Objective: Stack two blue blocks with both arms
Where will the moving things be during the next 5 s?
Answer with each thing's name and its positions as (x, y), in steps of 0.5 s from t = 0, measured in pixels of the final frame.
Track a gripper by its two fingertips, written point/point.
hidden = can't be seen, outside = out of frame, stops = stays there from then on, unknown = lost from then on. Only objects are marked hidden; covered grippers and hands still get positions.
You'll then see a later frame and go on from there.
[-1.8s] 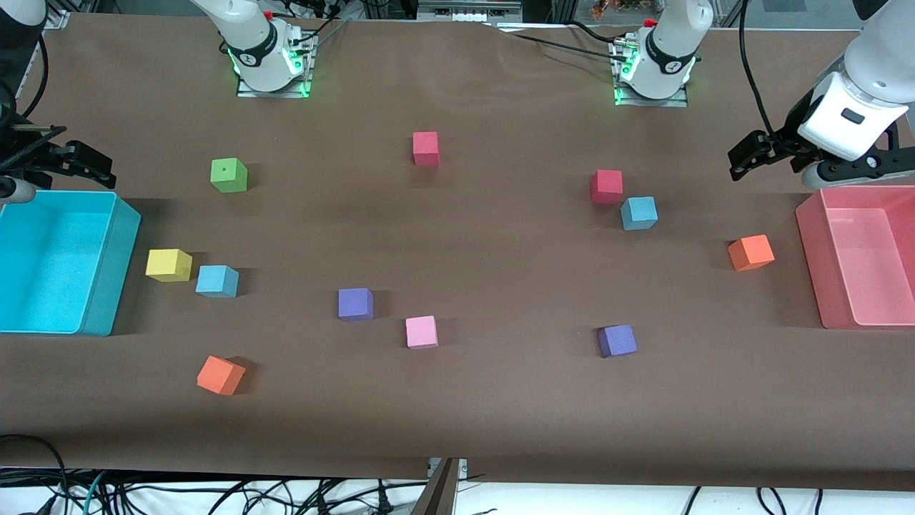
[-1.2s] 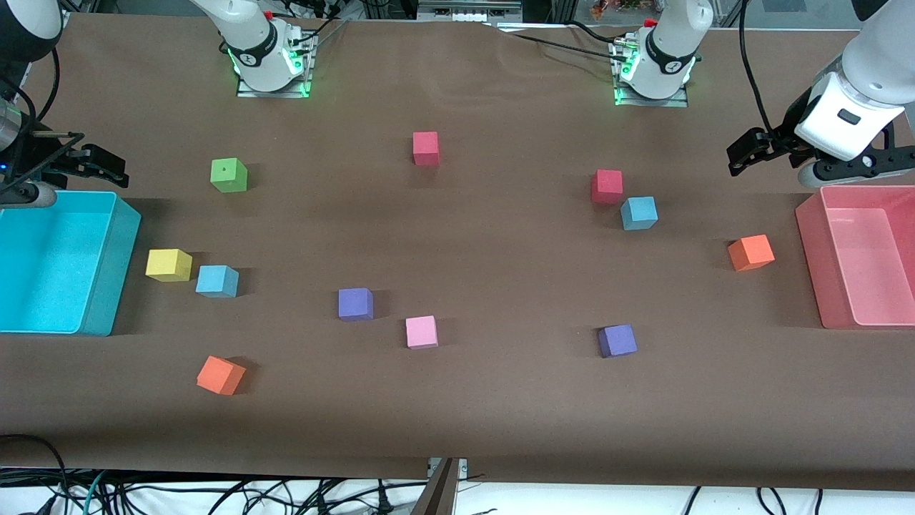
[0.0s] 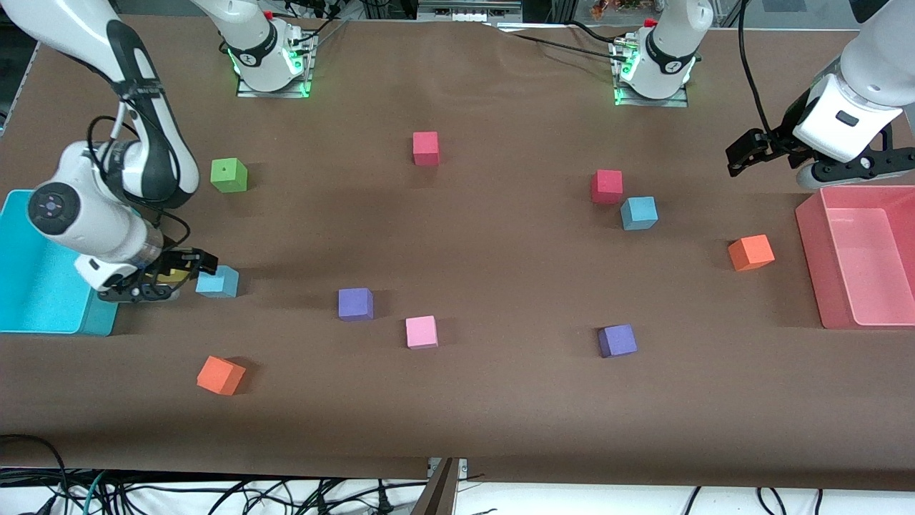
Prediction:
light blue block: (217, 282) (217, 282) (216, 283) (211, 267) (262, 234) (366, 214) (427, 212) (445, 213) stops
robot's left gripper: (732, 171)/(788, 163) (732, 171)/(788, 163) (744, 176)/(799, 170) (747, 176)/(802, 171) (745, 175)/(800, 171) (743, 175)/(798, 171) (737, 179)/(790, 175) (685, 206)/(729, 203) (645, 216)/(682, 213) (626, 221)/(662, 218) (626, 217)/(654, 215)
robot's right gripper: (168, 271)/(210, 271) (185, 274)/(224, 274) (199, 281)/(232, 280) (194, 274)/(220, 273) (234, 225)/(262, 228) (371, 210)/(397, 211) (424, 211)/(446, 211) (431, 213)/(458, 212) (433, 222)/(470, 220) (388, 220)/(426, 202) (395, 186)/(418, 154)

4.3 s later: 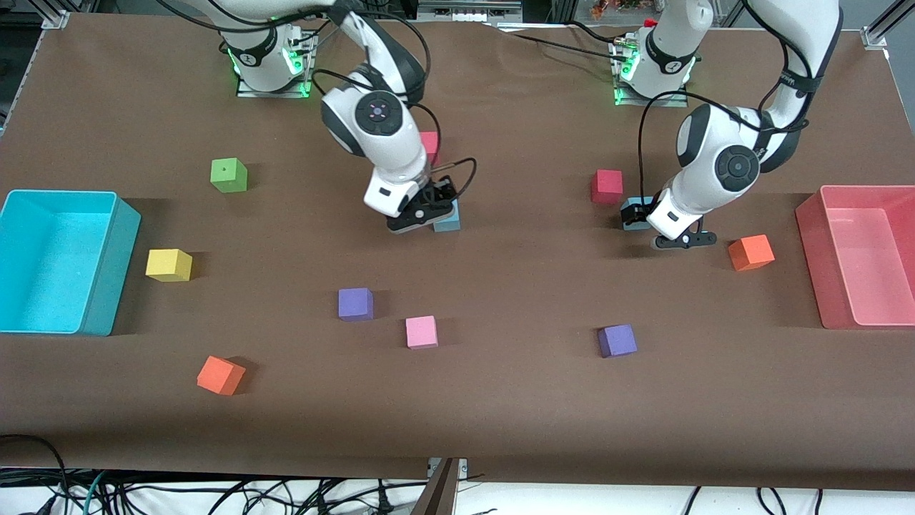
light blue block: (639, 213) (634, 218) (629, 223) (624, 227) (552, 217) hidden hidden hidden hidden hidden hidden
robot's left gripper: (629, 221)/(665, 219) (624, 218)/(659, 215) (629, 221)/(652, 219) (618, 227)/(643, 226) (523, 215)/(549, 213) (450, 203)/(474, 200) (434, 206)/(457, 202) (434, 207)/(457, 202) (433, 211)/(464, 203) (428, 211)/(463, 202) (425, 214)/(463, 204)
robot's right gripper: (409, 221)/(447, 210) (391, 189)/(418, 161) (400, 197)/(418, 162) (417, 206)/(430, 172) (417, 213)/(429, 180) (419, 214)/(430, 181) (424, 216)/(435, 182) (424, 218)/(435, 184) stops

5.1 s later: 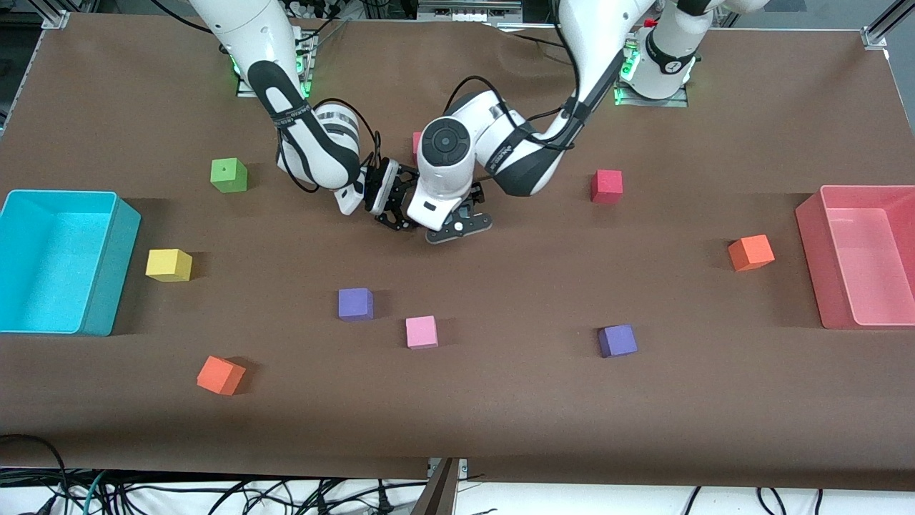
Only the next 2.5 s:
robot's left gripper: (427, 217)/(465, 206) (488, 215)/(532, 202) (635, 195)/(686, 185) (741, 170)/(796, 168) (750, 166)/(806, 164) (748, 165)/(804, 163)
robot's right gripper: (418, 224)/(430, 191) (406, 221)/(419, 187) (377, 204)/(388, 168) (293, 185)/(305, 152) (174, 179)/(213, 158) (95, 163)/(155, 159)

